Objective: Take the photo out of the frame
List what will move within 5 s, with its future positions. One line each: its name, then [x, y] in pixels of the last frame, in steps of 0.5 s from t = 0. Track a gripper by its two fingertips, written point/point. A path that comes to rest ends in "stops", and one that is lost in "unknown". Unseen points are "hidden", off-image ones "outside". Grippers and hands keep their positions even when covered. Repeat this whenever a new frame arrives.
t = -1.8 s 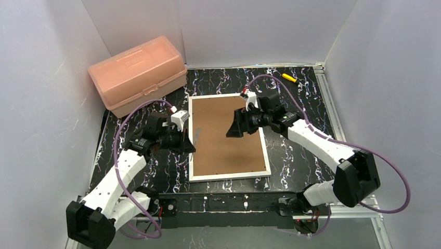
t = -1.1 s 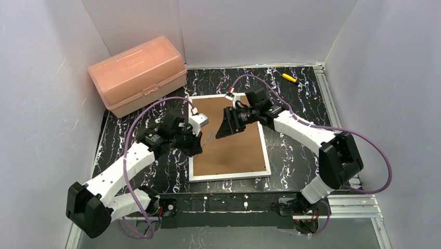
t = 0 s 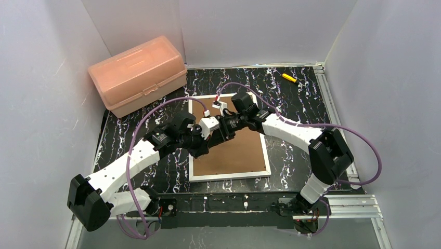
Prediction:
thin clear-handled screwdriver: hidden hidden [217, 142] [213, 135] [214, 132] [218, 126] [221, 126] [220, 127] [226, 128] [237, 130] [246, 128]
robot's left gripper: [210, 152]/[210, 152] [208, 150]/[210, 152] [197, 141]/[205, 143] [205, 136]/[208, 134] [207, 134]/[209, 133] [207, 135]/[208, 134] [208, 135]/[208, 135] [208, 136]/[208, 136] [207, 137]/[208, 136] [187, 140]/[201, 137] [175, 145]/[192, 140]
robot's right gripper: [208, 145]/[211, 144] [210, 146]/[211, 146] [219, 140]/[220, 140] [216, 131]/[216, 131] [215, 129]/[216, 129] [218, 125]/[218, 125] [219, 128]/[219, 127] [218, 128]/[217, 128] [218, 127]/[218, 128] [227, 127]/[229, 127] [252, 124]/[254, 124]

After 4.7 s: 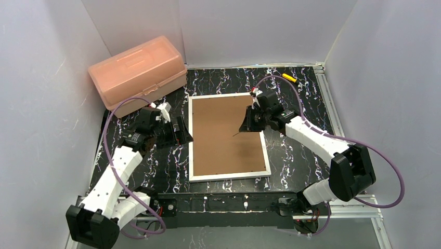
thin clear-handled screwdriver: [242, 131] [249, 126] [257, 121] stops
robot's left gripper: [176, 143]/[193, 138] [178, 145]/[192, 140] [183, 145]/[195, 140] [186, 144]/[196, 140] [186, 145]/[195, 142] [186, 145]/[192, 142] [188, 144]/[192, 142] stops
robot's right gripper: [240, 129]/[242, 129] [254, 120]/[257, 120] [257, 122]/[259, 122] [257, 124]/[260, 124] [258, 122]/[260, 122] [259, 122]/[261, 122] [261, 122]/[264, 122] [256, 119]/[258, 119] [256, 122]/[258, 122] stops

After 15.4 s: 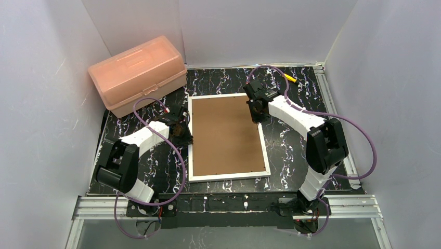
thin clear-handled screwdriver: [257, 119] [257, 119] [257, 118] [256, 117] [244, 132] [229, 142] [215, 152] [205, 159] stops
robot's left gripper: [189, 143]/[191, 142] [189, 143]/[191, 142] [189, 143]/[191, 142] [188, 146]/[190, 144] [183, 149]/[190, 145] [180, 160]/[192, 154] [182, 161]/[190, 155] [184, 161]/[191, 156] [185, 165]/[188, 162] [186, 165]/[188, 164] [188, 167]/[189, 165]
robot's right gripper: [258, 122]/[260, 121] [259, 121]/[261, 121] [258, 121]/[261, 121] [255, 119]/[257, 119] [242, 132]/[244, 132] [226, 151]/[228, 151] [206, 155]/[208, 155] [204, 158]/[206, 158] stops

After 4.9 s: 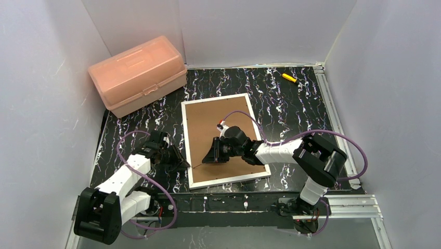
thin clear-handled screwdriver: [205, 162] [204, 162] [204, 162] [204, 161] [202, 159] [200, 158] [197, 157] [201, 156] [206, 155] [207, 148] [205, 145]
robot's left gripper: [187, 167]/[189, 165] [188, 166]/[190, 165] [188, 167]/[189, 166] [189, 167]/[190, 166] [190, 167]/[190, 166] [190, 167]/[190, 166] [190, 167]/[190, 166] [190, 167]/[190, 166] [189, 167]/[189, 166] [192, 160]/[196, 156] [200, 151]/[203, 149]
robot's right gripper: [204, 160]/[205, 161] [203, 160]/[205, 161] [204, 160]/[205, 160] [203, 160]/[204, 160] [201, 158]/[203, 158] [198, 156]/[200, 156] [192, 155]/[194, 155] [188, 153]/[190, 153] [197, 156]/[200, 155] [206, 141]/[208, 141] [201, 138]/[203, 138]

